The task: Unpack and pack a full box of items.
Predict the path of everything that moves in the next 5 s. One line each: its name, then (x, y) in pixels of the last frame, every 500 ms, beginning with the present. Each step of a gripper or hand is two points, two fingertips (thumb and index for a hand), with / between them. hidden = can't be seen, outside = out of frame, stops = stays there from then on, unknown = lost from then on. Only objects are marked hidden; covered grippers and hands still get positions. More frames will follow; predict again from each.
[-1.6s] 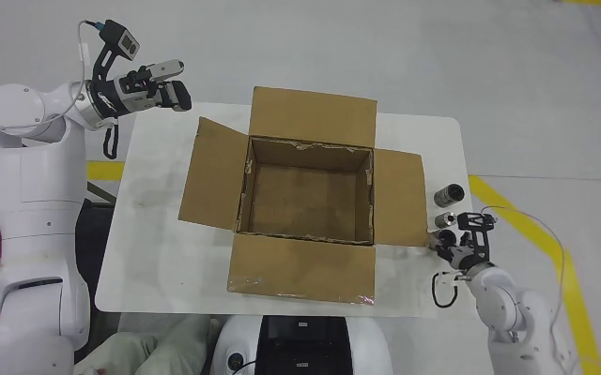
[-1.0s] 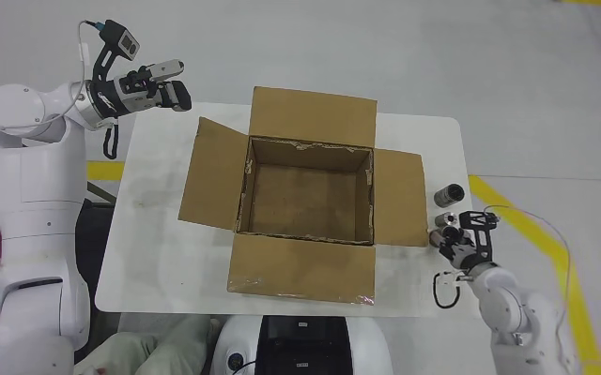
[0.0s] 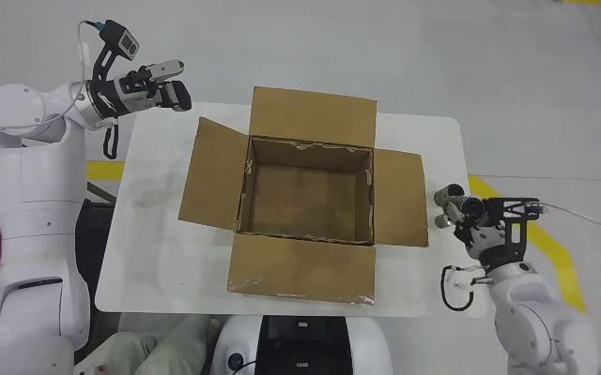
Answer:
large dark metal socket: (464, 208) (405, 198) (346, 189) (308, 186) (290, 188) (287, 190) stops
robot's right gripper: (449, 203)/(473, 203) (379, 183)/(403, 175) (319, 189)/(341, 176) (293, 186)/(312, 173) (275, 190)/(292, 177) (270, 192)/(286, 180) (270, 192)/(286, 181) (270, 194)/(290, 180) (261, 195)/(294, 172) (271, 196)/(307, 170) (326, 190)/(367, 168)

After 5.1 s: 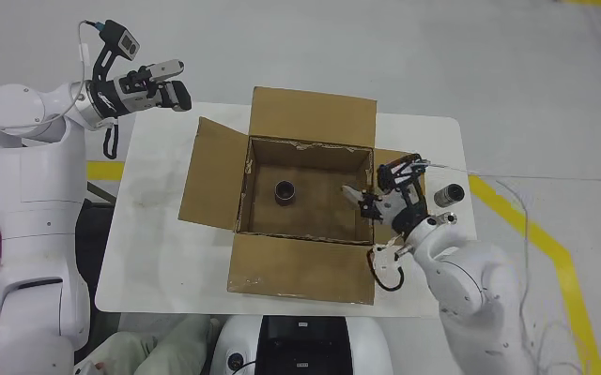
small silver metal socket: (445, 219) (445, 219) (445, 219) (445, 219) (445, 219) (445, 219) (451, 216) (458, 213) (464, 209) (461, 189) (379, 182)
robot's right gripper: (339, 191)/(380, 171) (405, 193)/(447, 185) (437, 202)/(477, 203) (442, 209)/(482, 215) (433, 213)/(469, 219) (434, 212)/(465, 218) (429, 210)/(461, 218) (446, 211)/(456, 213) (458, 200)/(470, 202) (441, 183)/(454, 182) (362, 175)/(375, 171)

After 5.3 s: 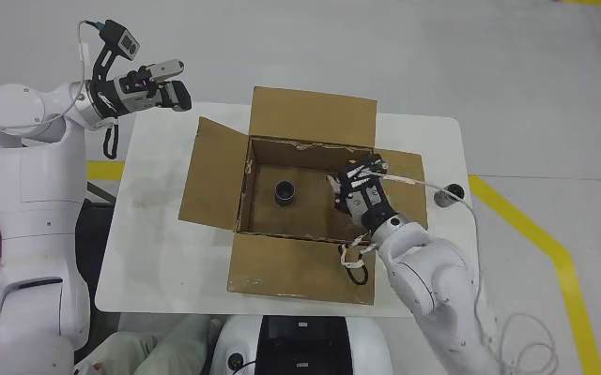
small silver metal socket: (343, 182) (323, 185) (313, 189) (309, 194) stops
robot's right gripper: (329, 175)/(341, 169) (311, 174)/(322, 169) (304, 183)/(314, 179) (300, 187)/(309, 183) (294, 195)/(313, 185) (295, 190)/(317, 179) (295, 190)/(320, 177) (313, 197)/(340, 180) (366, 186)/(395, 173) (425, 186)/(453, 183) (442, 188)/(469, 189)

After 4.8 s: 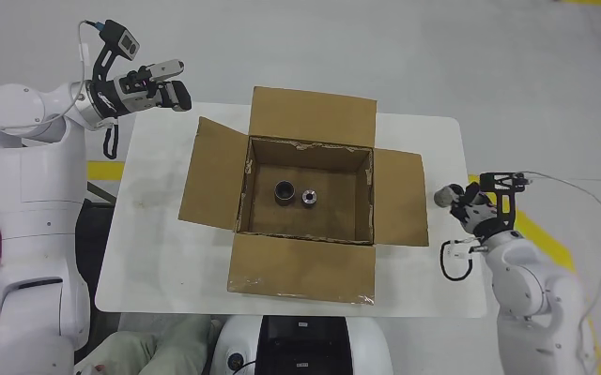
large dark metal socket: (449, 195) (449, 195) (449, 195) (449, 195) (449, 195) (444, 196) (447, 195) (461, 189) (452, 177) (410, 175) (376, 179)
robot's right gripper: (440, 188)/(469, 188) (436, 188)/(471, 190) (447, 187)/(481, 190) (437, 189)/(482, 197) (432, 187)/(473, 194) (437, 189)/(454, 191) (440, 188)/(458, 190) (455, 182)/(475, 184) (441, 172)/(464, 170) (397, 172)/(419, 165) (356, 177)/(378, 167)

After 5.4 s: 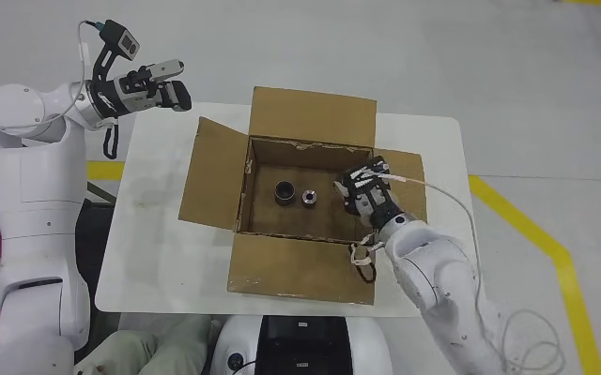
large dark metal socket: (351, 185) (340, 187) (337, 189) stops
robot's right gripper: (336, 182)/(357, 171) (328, 183)/(347, 174) (326, 181)/(344, 174) (322, 187)/(340, 180) (314, 191)/(346, 179) (307, 194)/(343, 178) (300, 210)/(339, 185) (340, 207)/(375, 184) (410, 189)/(441, 178) (435, 191)/(452, 193) (438, 191)/(450, 196)

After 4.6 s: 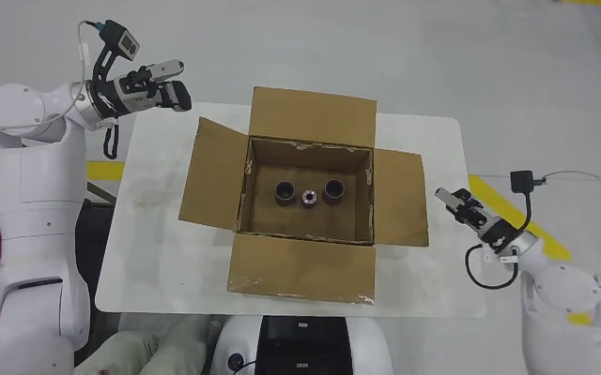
cardboard box flap: (214, 175) (214, 175) (214, 175) (214, 175) (214, 175) (231, 175) (252, 177) (264, 183) stops
robot's left gripper: (195, 94)/(178, 64) (195, 94)/(178, 64) (195, 94)/(178, 64) (189, 108)/(181, 86) (209, 131)/(200, 114) (229, 128)/(201, 102) (265, 138)/(250, 118) (281, 159)/(285, 155) (282, 159)/(294, 168) (252, 121)/(247, 116) (212, 104)/(194, 83)

